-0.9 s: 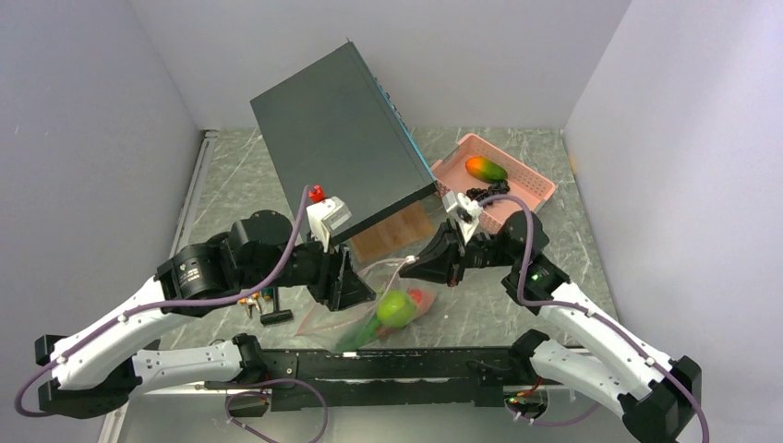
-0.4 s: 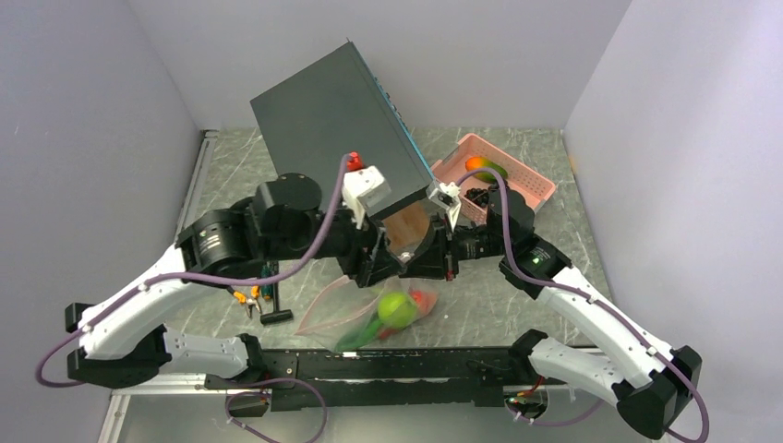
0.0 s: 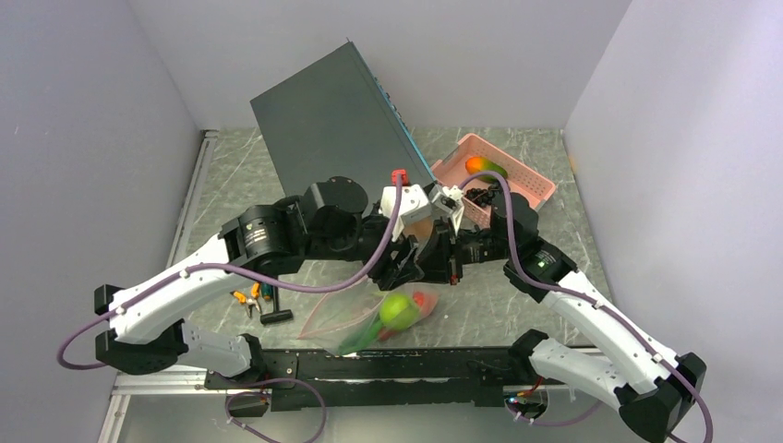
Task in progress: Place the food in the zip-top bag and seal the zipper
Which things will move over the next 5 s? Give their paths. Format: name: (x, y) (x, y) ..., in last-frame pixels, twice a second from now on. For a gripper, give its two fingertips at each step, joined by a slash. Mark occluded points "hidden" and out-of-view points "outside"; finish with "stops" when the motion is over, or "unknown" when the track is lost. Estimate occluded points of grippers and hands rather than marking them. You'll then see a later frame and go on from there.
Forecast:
clear zip-top bag with pink zipper: (369, 313) (372, 314) (372, 315) (372, 316) (374, 315) (375, 314) (372, 315) (371, 317) (373, 305) (394, 280) (413, 275)
green apple: (399, 312) (400, 313) (401, 315) (401, 316) (401, 313) (403, 308) (401, 311) (400, 312) (400, 308) (412, 291) (423, 289)
long green vegetable: (361, 337) (362, 338) (363, 339) (363, 341) (367, 342) (370, 339) (364, 336) (362, 336) (361, 328) (377, 304) (391, 299)
red food piece: (418, 303) (421, 305) (422, 306) (422, 307) (422, 304) (422, 300) (422, 304) (423, 305) (422, 303) (429, 290) (439, 288)
robot's left gripper: (410, 249)/(422, 275) (409, 258)/(418, 276) (410, 262)/(414, 269) (414, 268)/(414, 268) (410, 265)/(410, 265) (398, 268)/(398, 268) (391, 277)/(391, 277) (391, 279)/(391, 279) (389, 270)/(389, 270) (384, 268)/(384, 268) (368, 275)/(368, 275)
robot's right gripper: (402, 277)/(402, 277) (404, 279)/(404, 279) (404, 280)/(404, 280) (405, 281)/(405, 281) (403, 276)/(403, 275) (408, 269)/(408, 268) (406, 279)/(405, 261) (397, 278)/(396, 275) (403, 257)/(403, 257) (439, 237)/(439, 237) (458, 235)/(459, 235)

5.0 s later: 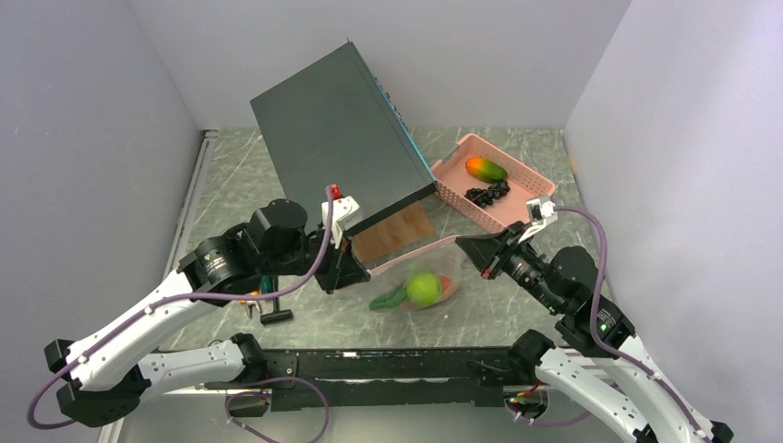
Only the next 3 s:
clear zip-top bag with pink zipper: (414, 275) (424, 274) (436, 263) (493, 237) (490, 278) (470, 288) (467, 288)
green apple: (423, 289) (443, 289) (455, 284) (512, 259) (493, 290) (488, 301) (488, 302)
long green vegetable: (391, 299) (409, 295) (419, 279) (471, 240) (465, 261) (459, 278) (453, 277)
red food piece: (439, 288) (456, 289) (471, 290) (529, 273) (509, 312) stops
robot's left gripper: (368, 276)/(368, 276) (362, 278)/(362, 278) (363, 268)/(376, 282) (343, 243)/(368, 259) (317, 242)/(342, 246) (300, 244)/(324, 243) (270, 231)/(293, 227)
robot's right gripper: (459, 235)/(459, 235) (480, 234)/(480, 234) (492, 224)/(492, 224) (524, 198)/(525, 198) (470, 238)/(471, 238) (433, 293)/(436, 292) (443, 271)/(464, 260)

